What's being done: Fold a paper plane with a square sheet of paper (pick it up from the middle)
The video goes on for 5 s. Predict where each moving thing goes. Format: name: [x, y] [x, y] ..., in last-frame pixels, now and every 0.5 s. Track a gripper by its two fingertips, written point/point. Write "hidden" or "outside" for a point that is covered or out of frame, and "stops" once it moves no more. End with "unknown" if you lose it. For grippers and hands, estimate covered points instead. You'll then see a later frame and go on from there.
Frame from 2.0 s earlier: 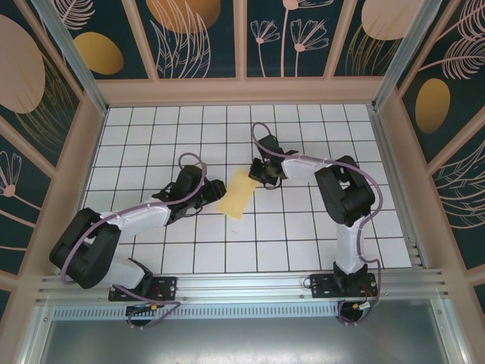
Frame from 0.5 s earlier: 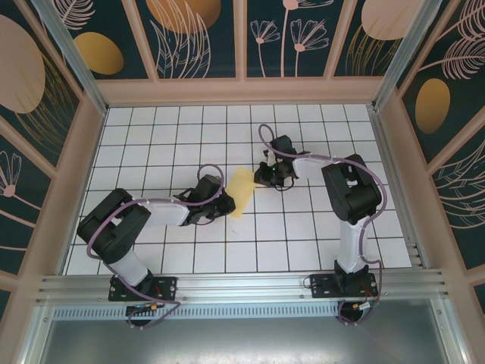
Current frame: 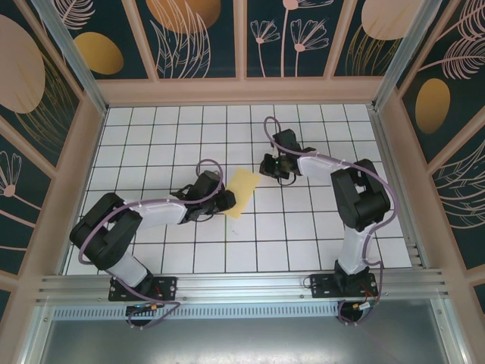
robot's left gripper: [226, 202]/[233, 200] [209, 190]/[223, 185] [211, 200]/[225, 196] [213, 205]/[228, 200] [217, 205]/[228, 202] [224, 203]/[236, 199] [229, 185]/[241, 183] [229, 192]/[238, 191] [224, 197]/[232, 196] [231, 192]/[240, 190] [234, 188]/[243, 186]
robot's right gripper: [262, 171]/[264, 171] [250, 182]/[255, 184] [249, 180]/[255, 182] [248, 179]/[254, 180] stops

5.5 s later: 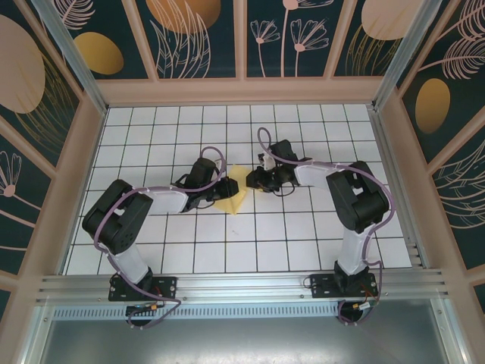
robot's left gripper: [235, 188]/[238, 187] [235, 190]/[238, 190] [235, 190]/[238, 190] [235, 189]/[239, 188] [235, 192]/[239, 191] [235, 194]/[238, 194] [235, 195]/[238, 195] stops
robot's right gripper: [246, 185]/[251, 187] [243, 190]/[249, 192] [240, 194]/[245, 195] [244, 193]/[245, 193] [244, 192]/[245, 192] [243, 190]/[243, 190] [242, 188]/[243, 188] stops

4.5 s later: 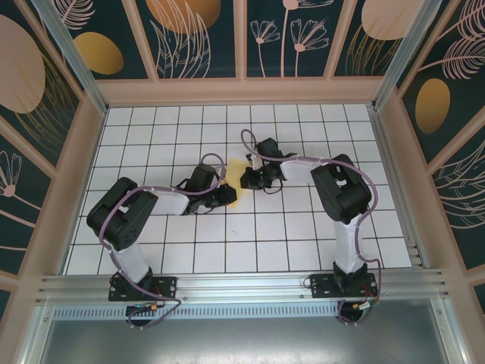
robot's left gripper: [234, 197]/[236, 196] [234, 198]/[235, 197] [233, 198]/[234, 197] [232, 197]/[232, 197] [231, 197]/[232, 197] [232, 197]/[232, 197] [232, 197]/[233, 197] [230, 197]/[232, 196] [225, 179]/[227, 178] [227, 180]/[228, 179] [223, 182]/[223, 182]

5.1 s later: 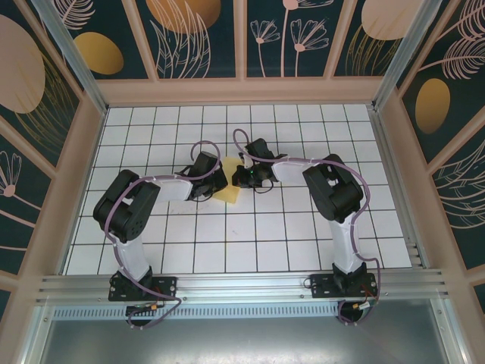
robot's left gripper: [222, 182]/[223, 182] [225, 171]/[226, 170] [223, 175]/[224, 174] [220, 178]/[221, 177] [225, 176]/[227, 175] [221, 182]/[222, 182] stops
robot's right gripper: [234, 184]/[234, 184] [234, 184]/[234, 184] [234, 184]/[234, 184] [234, 184]/[234, 184] [234, 184]/[234, 184] [233, 184]/[234, 184] [232, 184]/[233, 184] [229, 194]/[230, 194] [231, 197]/[232, 198] [233, 200]/[234, 200] [234, 203]/[235, 203]

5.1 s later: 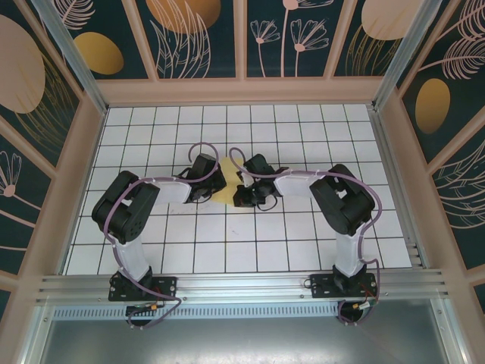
robot's left gripper: [221, 182]/[222, 182] [221, 182]/[222, 182] [221, 182]/[222, 182] [221, 182]/[222, 182] [222, 185]/[225, 184] [229, 193]/[230, 193] [229, 194]/[230, 193] [227, 194]/[228, 193] [222, 184]/[223, 183] [215, 178]/[217, 178] [203, 169]/[209, 166]
robot's right gripper: [235, 205]/[236, 205] [236, 199]/[237, 199] [240, 190]/[242, 190] [232, 197]/[233, 197] [235, 201]/[236, 201] stops

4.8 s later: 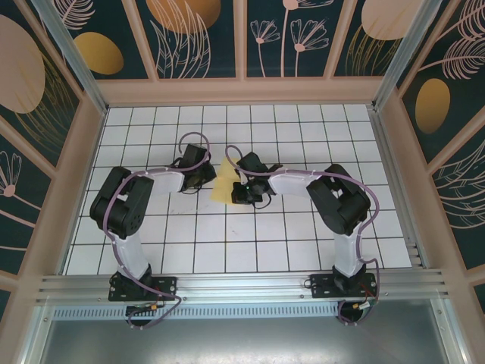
yellow folded paper: [227, 180] [227, 180] [228, 180] [229, 179] [229, 179] [229, 178] [229, 178] [229, 177] [209, 168] [200, 166] [198, 169]
robot's left gripper: [208, 174]/[211, 173] [197, 170]/[207, 165] [210, 180]/[219, 175] [217, 185]/[223, 180] [220, 182]/[226, 179] [220, 181]/[226, 177] [221, 180]/[226, 177] [223, 177]/[224, 177] [209, 166]/[210, 166] [189, 155]/[190, 155] [202, 174]/[202, 174]
robot's right gripper: [235, 202]/[236, 202] [233, 181]/[237, 181] [236, 178]/[239, 178] [240, 177]/[242, 178] [241, 177]/[243, 177] [241, 177]/[243, 177] [241, 177]/[243, 177] [240, 177]/[243, 178] [252, 158]/[264, 161] [259, 161]/[283, 168] [277, 161]/[298, 173]

